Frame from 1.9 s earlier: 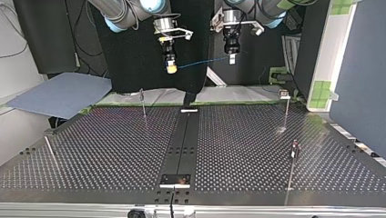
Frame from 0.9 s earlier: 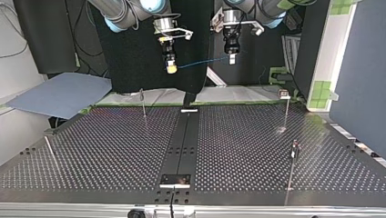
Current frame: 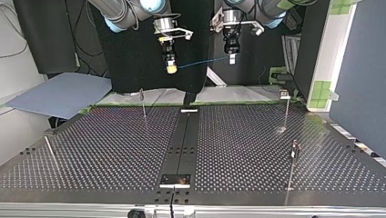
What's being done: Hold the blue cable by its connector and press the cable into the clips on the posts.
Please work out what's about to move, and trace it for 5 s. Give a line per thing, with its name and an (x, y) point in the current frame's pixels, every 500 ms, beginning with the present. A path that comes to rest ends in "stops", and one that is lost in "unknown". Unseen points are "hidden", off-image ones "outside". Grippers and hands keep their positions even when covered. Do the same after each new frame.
robot's left gripper: (232, 63) (232, 63) (232, 63) (232, 63) (232, 63) (232, 63) (232, 63) (235, 62) (237, 60) (239, 61) (246, 62)
robot's right gripper: (172, 69) (172, 69) (172, 69) (172, 69) (172, 69) (172, 69) (179, 61) (180, 60) (179, 59) (173, 58) (176, 64)

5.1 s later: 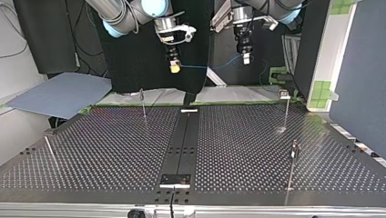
blue cable with connector: (229, 63) (232, 76) (236, 89) (240, 98) (245, 101) (253, 106) (262, 113) (268, 119) (270, 123) (270, 127) (269, 130)
robot's left gripper: (247, 62) (249, 73) (262, 83) (272, 93) (283, 105) (296, 115) (312, 126) (325, 142) (327, 145) (331, 150) (332, 153)
robot's right gripper: (176, 67) (180, 81) (180, 93) (181, 101) (183, 104) (193, 112) (198, 120) (203, 124) (202, 129) (203, 131) (198, 134)

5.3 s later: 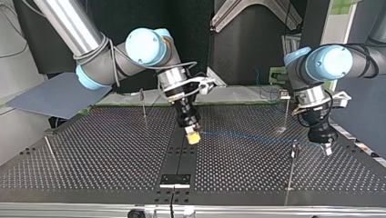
blue cable with connector: (268, 131) (267, 132) (264, 134) (266, 135) (268, 136) (271, 140) (272, 142) (271, 142) (270, 141) (268, 139) (266, 138)
robot's left gripper: (329, 153) (327, 158) (329, 166) (329, 167) (332, 168) (333, 169) (340, 179) (331, 180) (330, 178) (327, 172) (323, 157)
robot's right gripper: (196, 135) (191, 137) (184, 143) (186, 145) (191, 153) (196, 152) (194, 161) (193, 161) (194, 161) (194, 160) (196, 158)

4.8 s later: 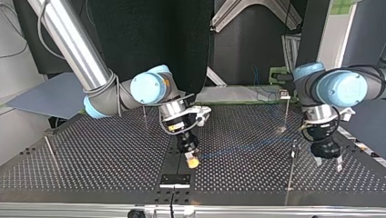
blue cable with connector: (267, 138) (264, 139) (264, 136) (262, 128) (261, 126) (261, 126) (260, 126) (261, 125) (257, 124) (248, 120) (235, 117)
robot's left gripper: (330, 166) (313, 145) (315, 138) (304, 128) (304, 126) (307, 130) (304, 129) (303, 129) (299, 127) (278, 114) (253, 109)
robot's right gripper: (195, 159) (197, 158) (198, 157) (199, 154) (200, 154) (200, 153) (199, 154) (201, 152) (202, 152) (202, 151) (203, 149)

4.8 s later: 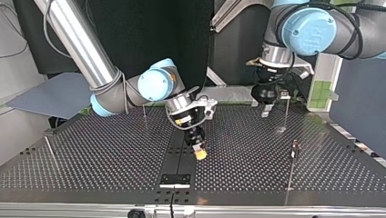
blue cable with connector: (239, 117) (228, 117) (226, 115) (224, 112) stops
robot's left gripper: (260, 110) (255, 112) (260, 113) (258, 113) (251, 116) (241, 114) (234, 114) (232, 118) (229, 120) (222, 117) (215, 121)
robot's right gripper: (202, 151) (204, 149) (201, 141) (201, 129) (199, 130) stops

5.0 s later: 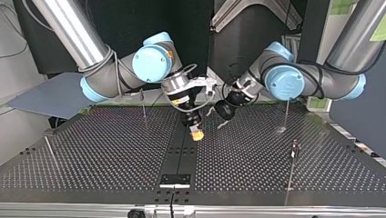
blue cable with connector: (223, 113) (223, 113) (223, 113) (223, 113) (224, 114) (228, 117) (235, 120) (243, 120) (250, 116) (262, 114) (266, 114)
robot's left gripper: (215, 121) (212, 127) (212, 127) (214, 126) (216, 127) (225, 130) (244, 138) (260, 132) (272, 125) (291, 124) (298, 128)
robot's right gripper: (199, 131) (199, 132) (200, 131) (200, 131) (201, 131) (200, 131) (201, 131) (201, 131) (209, 128) (216, 125) (220, 125)

